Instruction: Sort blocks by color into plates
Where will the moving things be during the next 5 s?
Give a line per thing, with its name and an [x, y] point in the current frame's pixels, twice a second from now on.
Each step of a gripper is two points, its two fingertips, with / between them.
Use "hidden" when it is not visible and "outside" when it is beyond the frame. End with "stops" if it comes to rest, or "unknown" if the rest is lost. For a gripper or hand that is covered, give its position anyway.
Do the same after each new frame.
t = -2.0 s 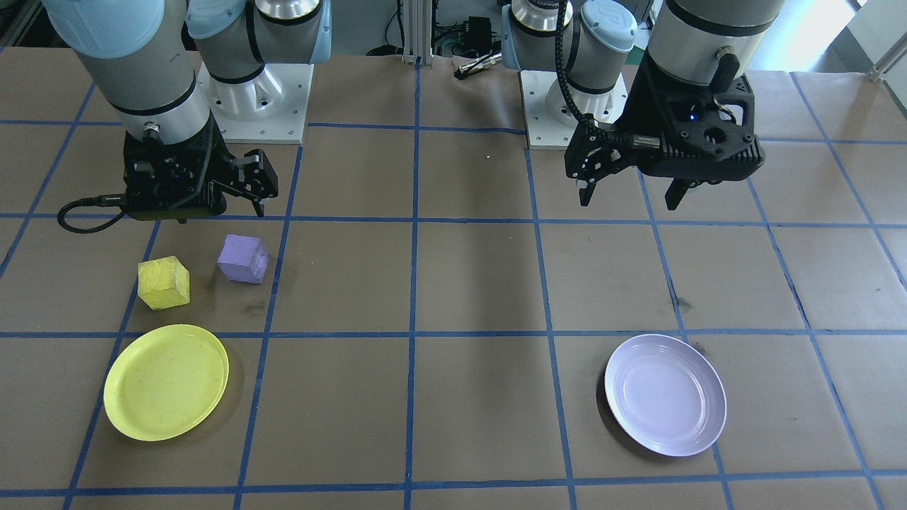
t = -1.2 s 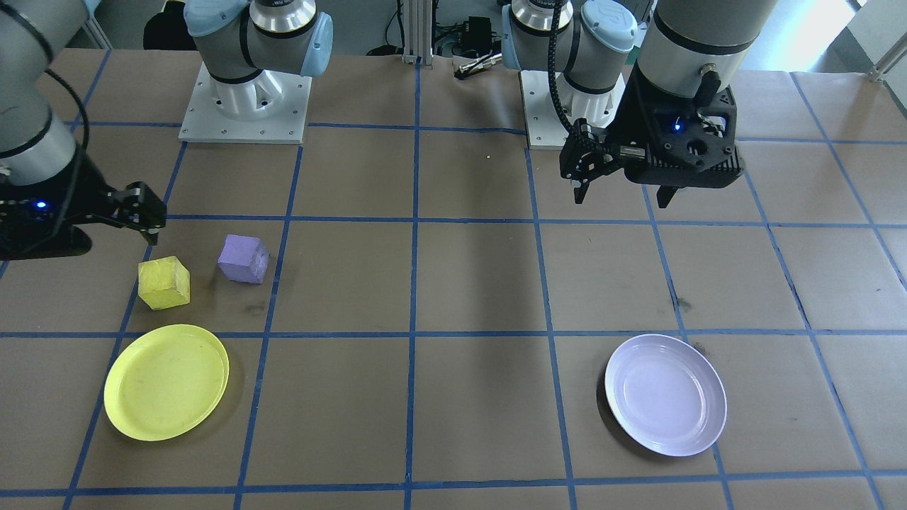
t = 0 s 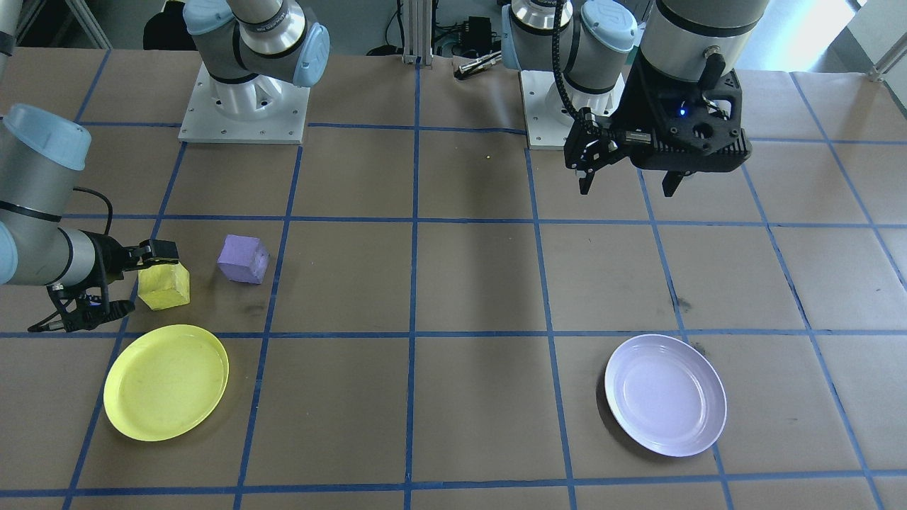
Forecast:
yellow block: [163, 282] [164, 283] [164, 284] [156, 303] [152, 328] [167, 358] [179, 378] stops
robot's left gripper: [664, 189]/[587, 187] [636, 178]/[562, 171] [640, 182]/[566, 176] [642, 183]/[569, 179] [653, 189]/[580, 185] [657, 195]/[584, 191] [661, 201]/[587, 196] [661, 202]/[587, 197] [661, 202]/[587, 197] [662, 202]/[587, 197] [674, 202]/[598, 198]
robot's right gripper: [173, 259]/[122, 273] [176, 269]/[155, 275] [167, 280]/[167, 280] [148, 289]/[148, 289] [161, 337]/[161, 337] [188, 360]/[130, 374] [188, 303]/[129, 315] [231, 233]/[181, 232] [250, 253]/[203, 248] [266, 263]/[221, 259] [256, 256]/[256, 256]

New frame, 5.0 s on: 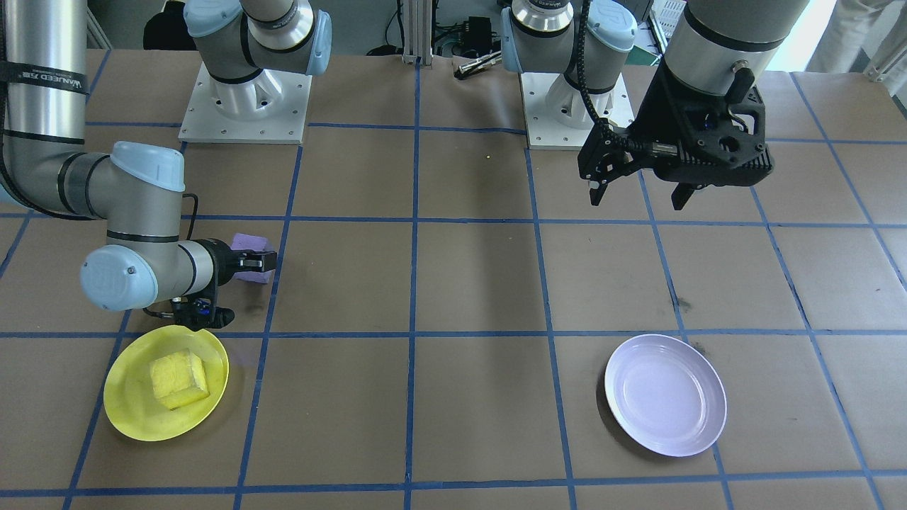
purple block: [251, 258] [272, 257] [293, 257] [387, 266] [459, 275] [473, 279] stops
robot's left gripper: [674, 202]/[597, 198] [675, 202]/[599, 199] [674, 202]/[598, 199] [675, 202]/[599, 198] [676, 201]/[600, 198] [676, 199]/[600, 196] [664, 204]/[588, 199] [574, 229]/[508, 199] [527, 257]/[474, 224] [508, 279]/[464, 249] [496, 282]/[452, 256]
robot's right gripper: [256, 256]/[256, 256] [252, 257]/[252, 257] [294, 253]/[294, 253] [408, 263]/[408, 263] [491, 268]/[444, 262] [498, 269]/[450, 260] [467, 277]/[414, 272] [352, 279]/[292, 280] [252, 254]/[180, 260] [238, 236]/[162, 242] [237, 220]/[162, 225]

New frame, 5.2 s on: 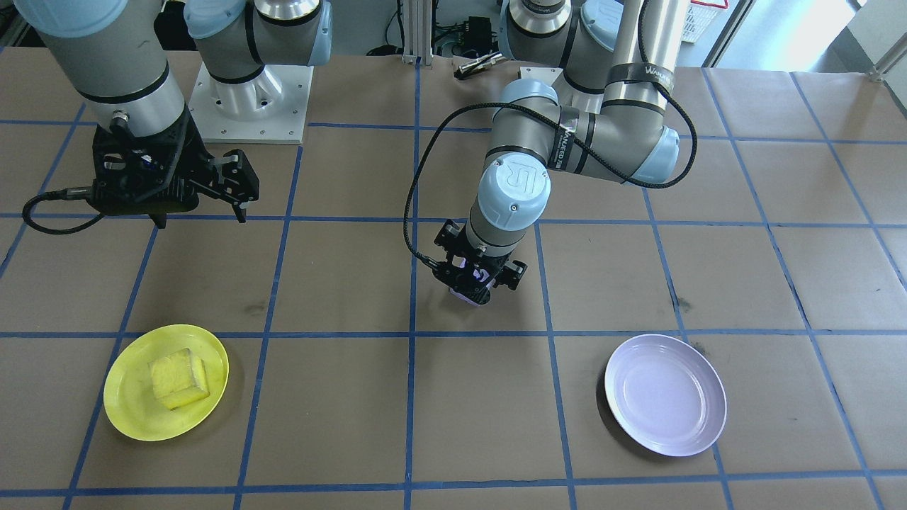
purple block: [473, 279] [473, 279] hidden hidden hidden [651, 350] [656, 363] [663, 379] [666, 387] stops
robot's left gripper: [494, 282]/[451, 257] [485, 289]/[453, 270] [475, 289]/[460, 279] [478, 279]/[467, 272] [529, 288]/[517, 284] [642, 343]/[630, 341] [680, 378]/[663, 376] [699, 391]/[646, 386] [710, 393]/[653, 386] [731, 312]/[660, 304] [686, 227]/[611, 222]
robot's right gripper: [243, 214]/[170, 219] [242, 216]/[170, 221] [242, 218]/[170, 223] [242, 218]/[170, 223] [241, 218]/[170, 222] [241, 218]/[170, 222] [241, 218]/[170, 222] [241, 218]/[170, 223] [242, 218]/[170, 222] [246, 217]/[175, 223] [262, 211]/[192, 221]

